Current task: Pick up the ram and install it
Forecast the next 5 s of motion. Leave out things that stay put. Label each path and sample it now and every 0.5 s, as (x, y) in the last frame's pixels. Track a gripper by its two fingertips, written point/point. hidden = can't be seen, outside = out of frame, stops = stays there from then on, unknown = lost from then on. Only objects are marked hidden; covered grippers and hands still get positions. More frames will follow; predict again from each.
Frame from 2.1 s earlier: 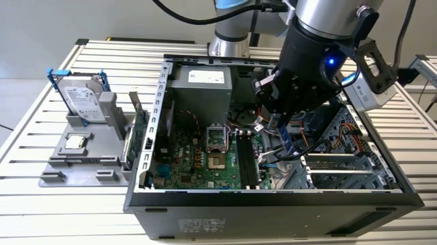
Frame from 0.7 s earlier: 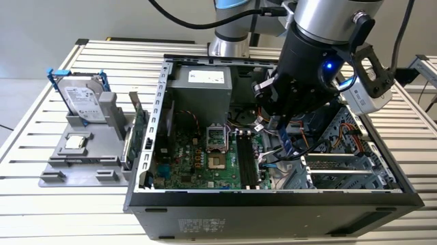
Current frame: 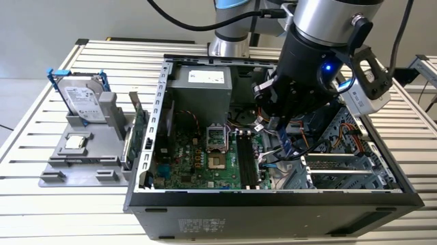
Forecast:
blue RAM stick: (283, 140) (283, 140) (283, 140) (282, 141) (282, 141) (281, 142) (281, 142) (280, 143) (279, 144) stops

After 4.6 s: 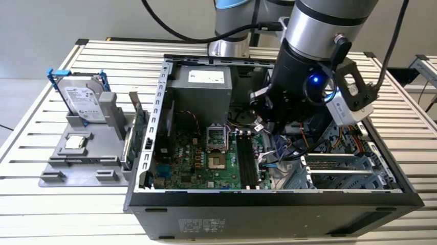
blue RAM stick: (278, 145) (276, 146) (275, 147) (274, 149) (272, 151) (271, 151) (271, 152) (270, 152) (269, 153) stops
gripper: (275, 131)/(275, 131) (274, 133)/(274, 133) (273, 134)/(273, 134) (272, 137)/(272, 137) (270, 139)/(270, 139) (269, 141)/(269, 141) (269, 141)/(269, 141) (269, 141)/(269, 141) (267, 143)/(267, 143) (266, 144)/(266, 144) (265, 145)/(265, 145)

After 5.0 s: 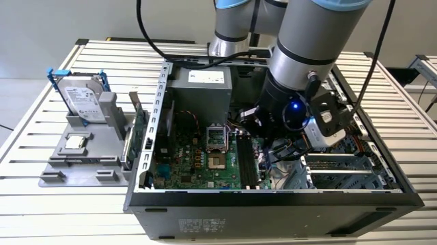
blue RAM stick: (266, 155) (265, 156) (264, 157) (262, 158) (261, 159) (260, 159) stops
gripper: (265, 145)/(265, 145) (262, 146)/(262, 146) (261, 148)/(261, 148) (260, 151)/(260, 151) (259, 152)/(259, 152) (259, 152)/(259, 152) stops

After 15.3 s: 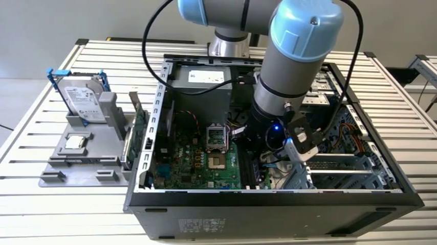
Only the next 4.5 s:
gripper: (254, 157)/(254, 157) (254, 157)/(254, 157) (254, 158)/(254, 158) (271, 155)/(238, 155) (274, 155)/(236, 155) (274, 153)/(237, 153) (276, 149)/(238, 149) (278, 145)/(238, 146) (257, 149)/(257, 149) (257, 150)/(257, 150)

